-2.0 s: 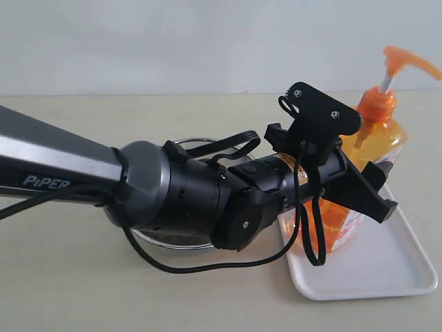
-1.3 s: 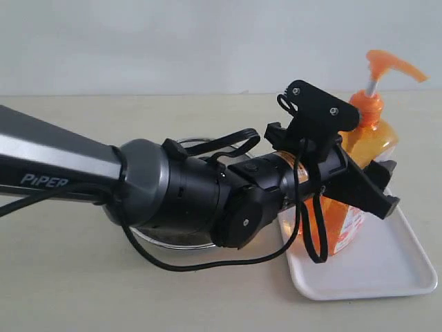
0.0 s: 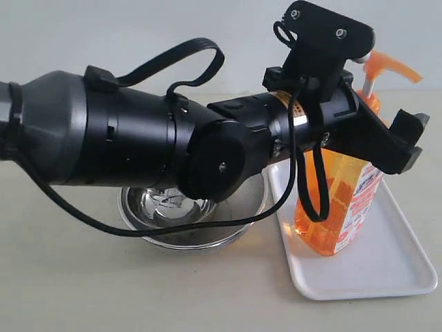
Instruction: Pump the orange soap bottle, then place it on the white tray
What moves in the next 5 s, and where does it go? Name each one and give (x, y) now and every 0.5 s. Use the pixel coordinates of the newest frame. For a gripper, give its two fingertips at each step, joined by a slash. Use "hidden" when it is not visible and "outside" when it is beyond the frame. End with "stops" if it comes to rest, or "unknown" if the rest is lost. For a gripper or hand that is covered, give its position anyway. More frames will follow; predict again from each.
robot's left gripper: (339, 77)/(419, 118) (335, 76)/(417, 122) (308, 91)/(390, 149) (260, 133)/(309, 214) (252, 149)/(294, 225) (264, 174)/(266, 178) (244, 161)/(246, 163) (237, 140)/(239, 142) (235, 119)/(237, 121) (278, 122)/(280, 124) (287, 136)/(289, 138)
robot's right gripper: outside outside outside outside outside outside outside (417, 173)/(417, 173) (415, 189)/(415, 189) (427, 180)/(427, 180) (391, 143)/(391, 143)

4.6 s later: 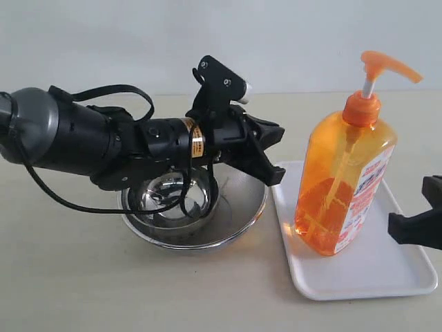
robot's left gripper: (279, 127)/(281, 129) (287, 136)/(289, 138) (293, 133)/(295, 135) (297, 138)/(300, 140) (306, 152)/(308, 155) (320, 168)/(322, 170) (305, 172)/(307, 174) (274, 154)/(276, 157) (301, 151)/(303, 154) (277, 122)/(278, 126) (277, 122)/(278, 125)
robot's right gripper: (426, 180)/(426, 180) (403, 137)/(403, 137) (430, 146)/(430, 146) (385, 157)/(386, 157) (381, 143)/(381, 143) (379, 143)/(379, 143) (387, 132)/(387, 132) outside outside outside outside

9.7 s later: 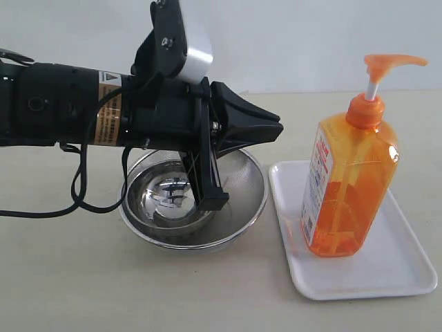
robot's left gripper: (277, 122)/(278, 125) (277, 122)/(278, 125) (277, 122)/(278, 125) (277, 122)/(278, 125) (277, 122)/(278, 125) outside outside outside outside outside outside

